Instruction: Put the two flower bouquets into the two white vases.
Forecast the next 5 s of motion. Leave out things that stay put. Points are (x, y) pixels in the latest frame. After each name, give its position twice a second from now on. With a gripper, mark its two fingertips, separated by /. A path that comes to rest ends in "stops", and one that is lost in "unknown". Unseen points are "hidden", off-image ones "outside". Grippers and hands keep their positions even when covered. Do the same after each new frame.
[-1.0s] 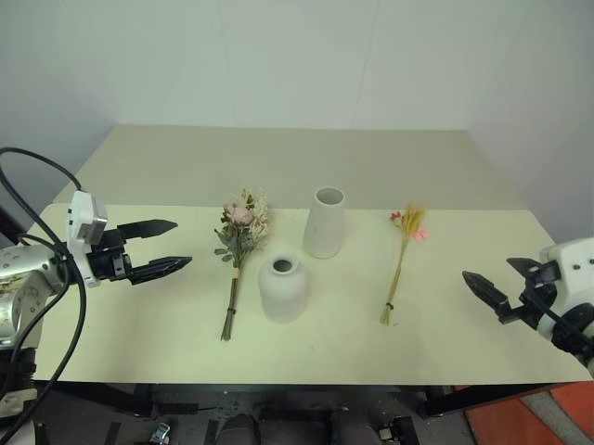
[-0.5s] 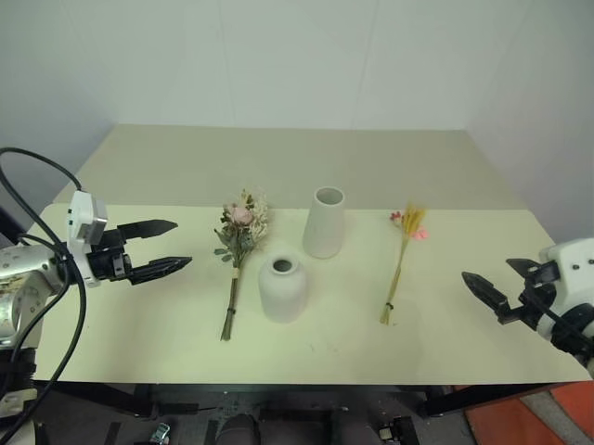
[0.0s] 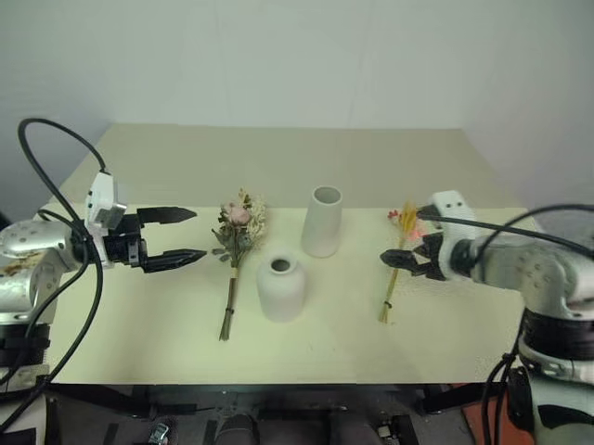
yellow wheat bouquet with pink flowers: (403, 252) (398, 252) (396, 248) (426, 86) (387, 59) (338, 76) (325, 125) (313, 134) (354, 138) (363, 140) (365, 142)
pink rose bouquet with greenery: (238, 250) (232, 250) (230, 250) (230, 250) (229, 250) (227, 250) (230, 250) (230, 250) (234, 249) (224, 196) (204, 108)
left gripper: (198, 214)/(208, 252) (206, 218)/(213, 260) (200, 223)/(208, 265) (191, 224)/(200, 264) (186, 221)/(198, 260) (179, 224)/(196, 261) (178, 232)/(208, 254) (210, 276)/(227, 283) (232, 266)/(241, 271) (232, 223)/(239, 227) (223, 155)/(229, 158)
right gripper: (380, 257)/(414, 244) (382, 261)/(407, 250) (384, 248)/(395, 246) (411, 94)/(422, 95) (375, 64)/(384, 67) (325, 103)/(336, 104) (332, 158)/(364, 150) (389, 233)/(416, 199) (401, 240)/(431, 206) (420, 264)/(447, 228) (444, 299)/(467, 258)

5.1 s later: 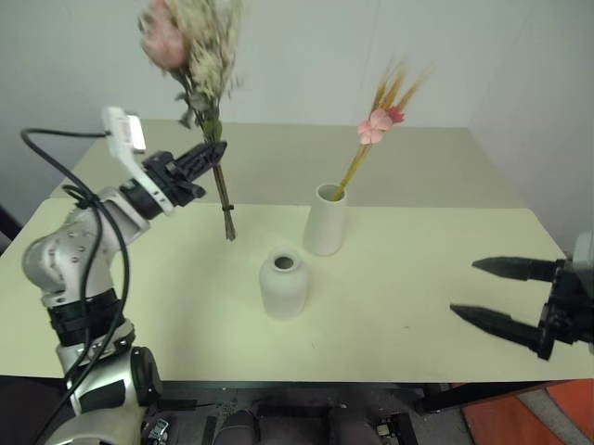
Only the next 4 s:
pink rose bouquet with greenery: (200, 91) (223, 59) (272, 88) (285, 121) (275, 156) (292, 185) stops
left gripper: (221, 141)/(227, 145) (248, 93)/(254, 95) (289, 132)/(294, 135) (297, 177)/(303, 180) (288, 211)/(293, 221) (265, 229)/(268, 265) (198, 239)/(199, 276) (157, 239)/(166, 276) (149, 239)/(160, 275)
right gripper: (449, 306)/(471, 264) (446, 319)/(471, 278) (443, 330)/(472, 292) (446, 324)/(477, 287) (447, 324)/(478, 288) (450, 321)/(480, 288) (469, 313)/(499, 280) (497, 296)/(527, 263) (498, 290)/(529, 258)

